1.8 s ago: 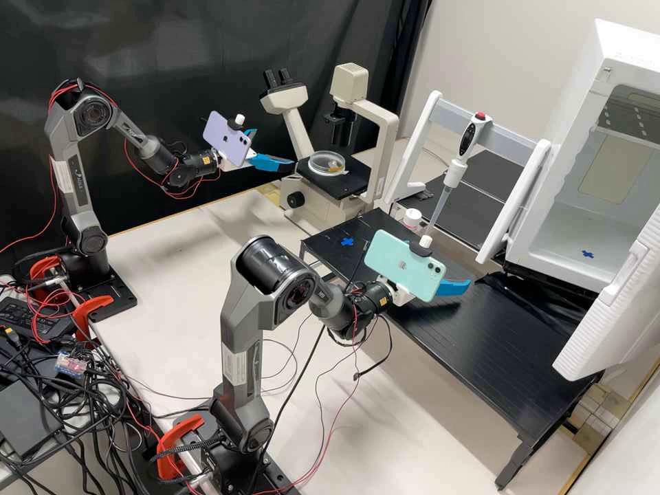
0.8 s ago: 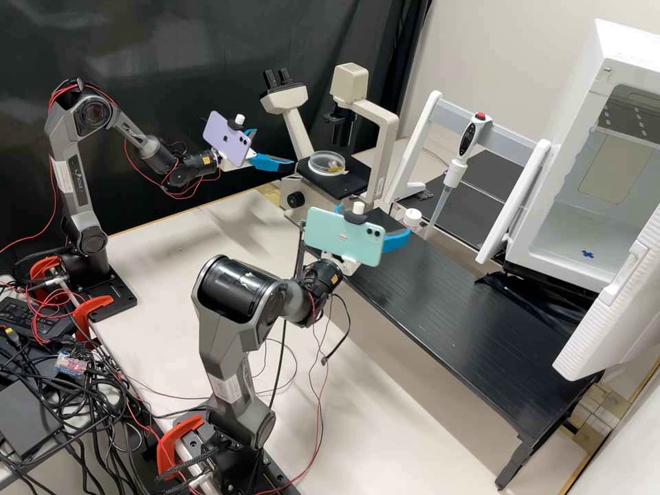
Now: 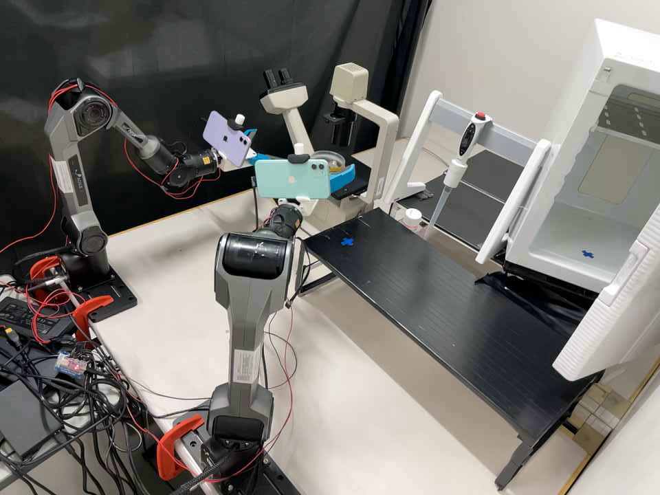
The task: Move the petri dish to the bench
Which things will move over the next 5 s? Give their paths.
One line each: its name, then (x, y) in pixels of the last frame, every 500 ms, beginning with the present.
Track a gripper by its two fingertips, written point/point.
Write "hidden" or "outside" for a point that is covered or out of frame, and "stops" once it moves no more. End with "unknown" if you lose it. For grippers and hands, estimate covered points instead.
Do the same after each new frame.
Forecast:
robot's right gripper: (355, 170)/(296, 164) (338, 154)/(282, 150) (330, 147)/(275, 143) (349, 168)/(298, 156) (355, 172)/(304, 160) (359, 173)/(308, 163) (347, 178)/(317, 171) (346, 177)/(317, 172) (345, 178)/(315, 173) (343, 180)/(313, 176) (339, 182)/(309, 178)

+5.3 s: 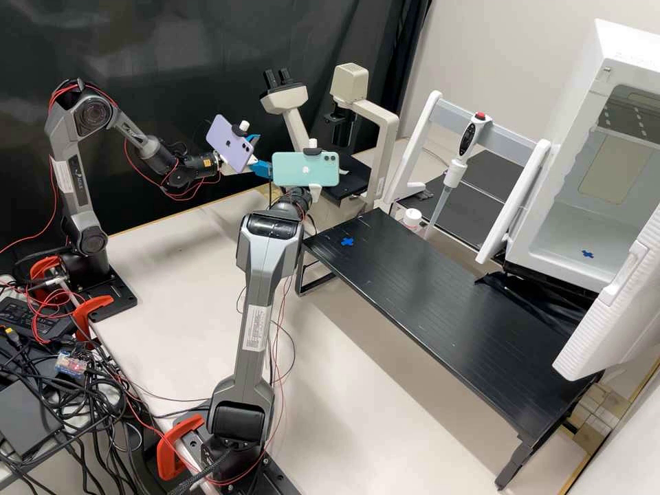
robot's right gripper: (351, 183)/(299, 178) (354, 184)/(303, 176) (357, 180)/(306, 170) (343, 174)/(314, 169) (340, 174)/(311, 170) (337, 175)/(308, 171) (335, 175)/(305, 171) (333, 179)/(304, 175) (335, 185)/(306, 182) (345, 189)/(314, 188) (362, 193)/(310, 194)

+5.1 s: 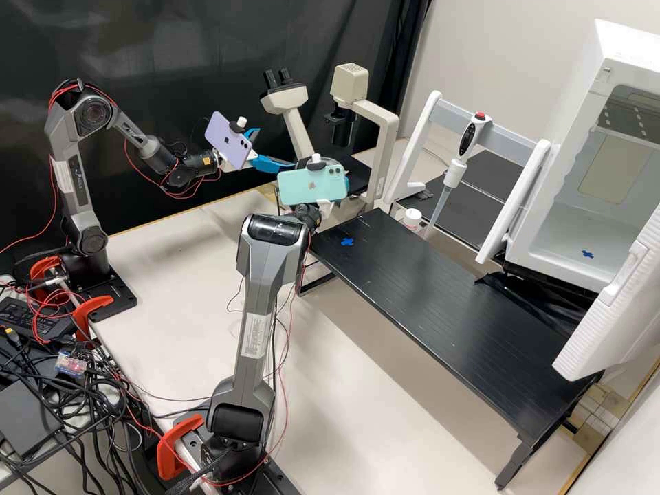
robot's right gripper: (366, 196)/(314, 196) (372, 195)/(318, 182) (337, 164)/(280, 158) (347, 168)/(293, 160) (346, 172)/(316, 166) (344, 172)/(314, 166) (340, 173)/(309, 167) (336, 175)/(306, 170) (347, 176)/(294, 168) (342, 175)/(290, 162) (338, 166)/(286, 153)

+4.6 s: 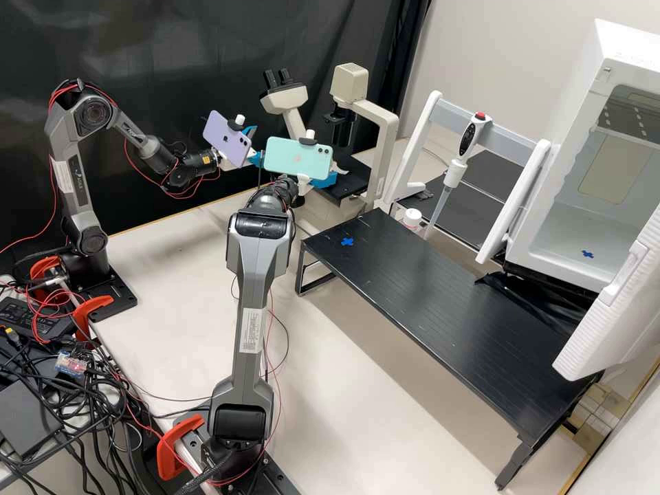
robot's right gripper: (341, 174)/(289, 161) (337, 167)/(286, 154) (332, 166)/(290, 157) (325, 164)/(295, 158) (325, 164)/(295, 158) (323, 164)/(293, 158) (322, 165)/(293, 159) (332, 175)/(281, 166) (325, 168)/(272, 160) (329, 158)/(278, 150) (331, 156)/(281, 147)

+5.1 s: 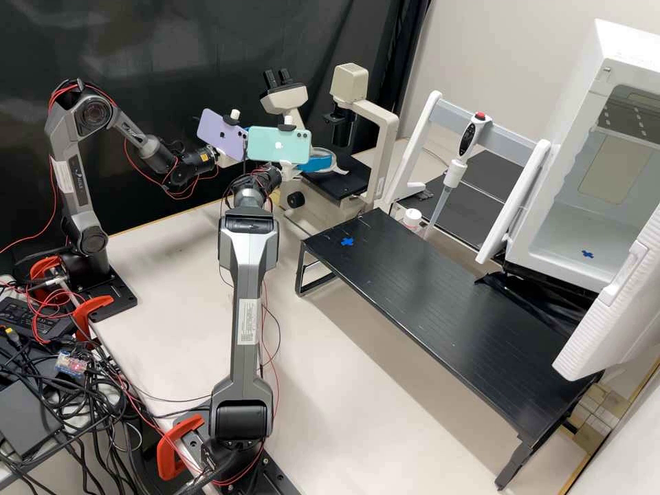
clear petri dish: (318, 160) (318, 160) (318, 160) (318, 160) (317, 160) (317, 160) (316, 160) (315, 160) (311, 163) (305, 167) (298, 170)
robot's right gripper: (332, 156)/(282, 148) (338, 160)/(289, 151) (341, 166)/(293, 156) (339, 166)/(311, 160) (337, 162)/(308, 155) (335, 162)/(306, 156) (334, 162)/(306, 156) (333, 162)/(304, 156) (326, 165)/(298, 158) (320, 164)/(291, 157) (312, 168)/(281, 162)

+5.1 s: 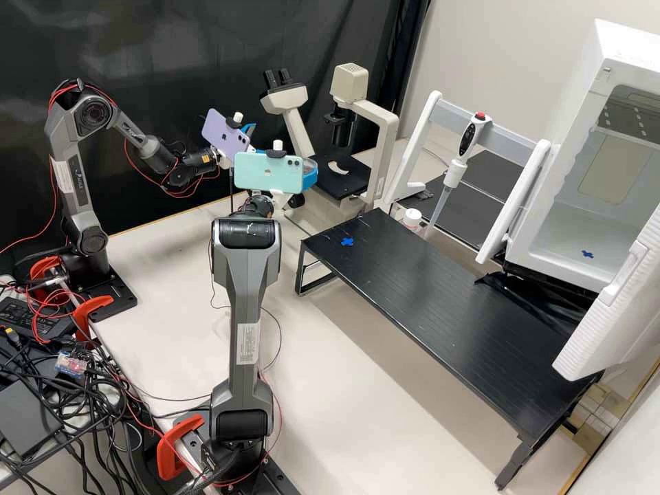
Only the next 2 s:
clear petri dish: (297, 171) (318, 179) (345, 213) (349, 235) (349, 238)
robot's right gripper: (314, 169)/(282, 164) (333, 182)/(300, 174) (363, 220)/(330, 206) (365, 244)/(333, 230) (365, 245)/(332, 232)

